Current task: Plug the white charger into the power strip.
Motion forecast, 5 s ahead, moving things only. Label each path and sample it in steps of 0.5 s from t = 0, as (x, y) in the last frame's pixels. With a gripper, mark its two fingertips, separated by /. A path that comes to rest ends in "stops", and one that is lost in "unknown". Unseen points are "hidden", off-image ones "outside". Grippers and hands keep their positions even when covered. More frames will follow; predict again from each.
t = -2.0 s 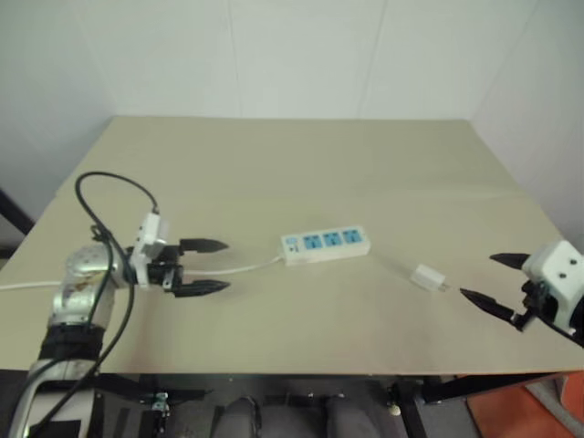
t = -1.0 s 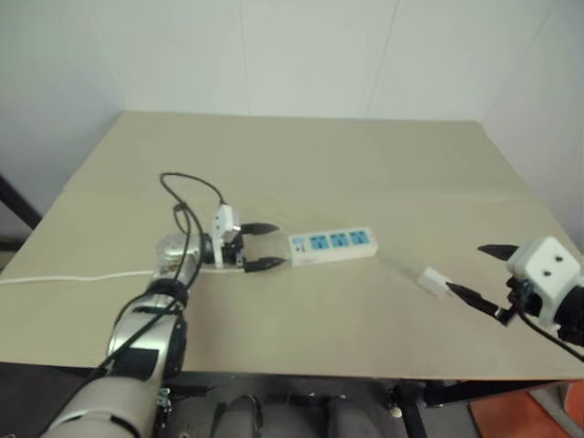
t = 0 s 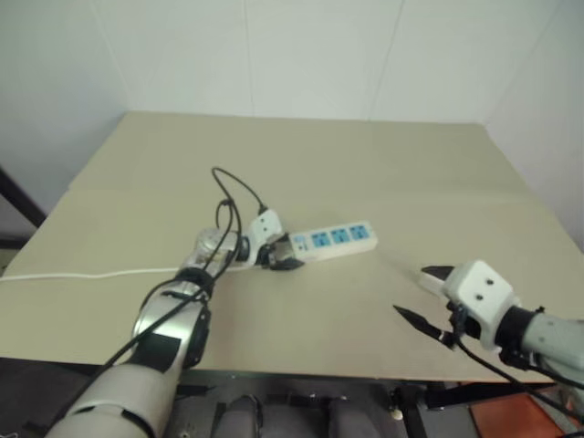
white power strip with blue sockets: (333, 242) (323, 266) (322, 269) (322, 271) (322, 271) (324, 274) (324, 274) (325, 273) (328, 273) stops
left gripper: (294, 237)/(305, 263) (282, 257)/(291, 287) (280, 250)/(288, 283) (282, 253)/(286, 286) (285, 257)/(290, 288) (287, 260)/(294, 289) (288, 260)/(294, 289) (289, 258)/(295, 288) (291, 258)/(297, 289) stops
right gripper: (421, 269)/(392, 306) (405, 277)/(381, 311) (404, 278)/(381, 312) (407, 279)/(383, 313) (412, 281)/(388, 314) (416, 280)/(391, 314) (415, 263)/(393, 299) (433, 238)/(421, 275) (425, 249)/(413, 285) (423, 256)/(412, 292) (432, 271)/(422, 288)

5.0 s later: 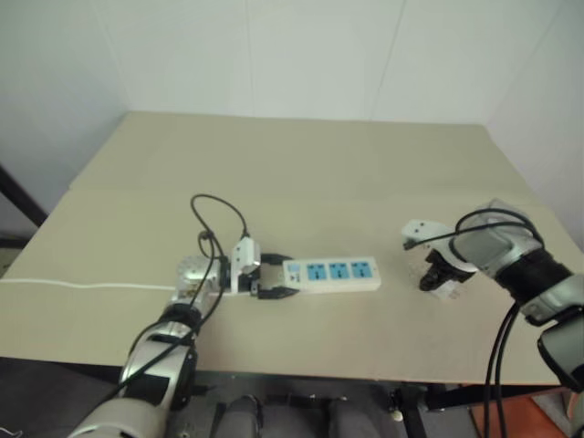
white power strip with blue sockets: (332, 275) (335, 283) (337, 287) (335, 288) (333, 288) (331, 288) (332, 289) (332, 291) stops
white charger: (442, 286) (421, 250) (333, 246) (322, 251) (317, 257) (311, 263) (316, 267) (320, 270) (317, 272) stops
left gripper: (294, 259)/(300, 290) (297, 265)/(302, 297) (299, 269)/(302, 301) (298, 269)/(301, 301) (296, 269)/(299, 301) (295, 269)/(297, 300) stops
right gripper: (432, 271)/(422, 288) (408, 240)/(400, 252) (327, 231)/(318, 245) (318, 235)/(308, 249) (313, 242)/(303, 256) (308, 248)/(298, 262) (312, 252)/(304, 266) (315, 256)/(307, 269) (311, 259)/(304, 273) (307, 258)/(301, 279) (304, 255)/(300, 287)

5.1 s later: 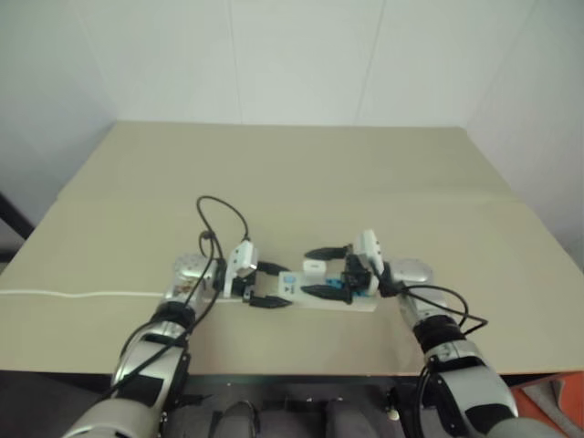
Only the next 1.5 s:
left gripper: (291, 271)/(294, 303) (274, 265)/(276, 298) (254, 256)/(253, 293) (239, 252)/(236, 289)
right gripper: (304, 255)/(300, 288) (350, 258)/(346, 294) (409, 262)/(403, 301) (462, 263)/(454, 304)

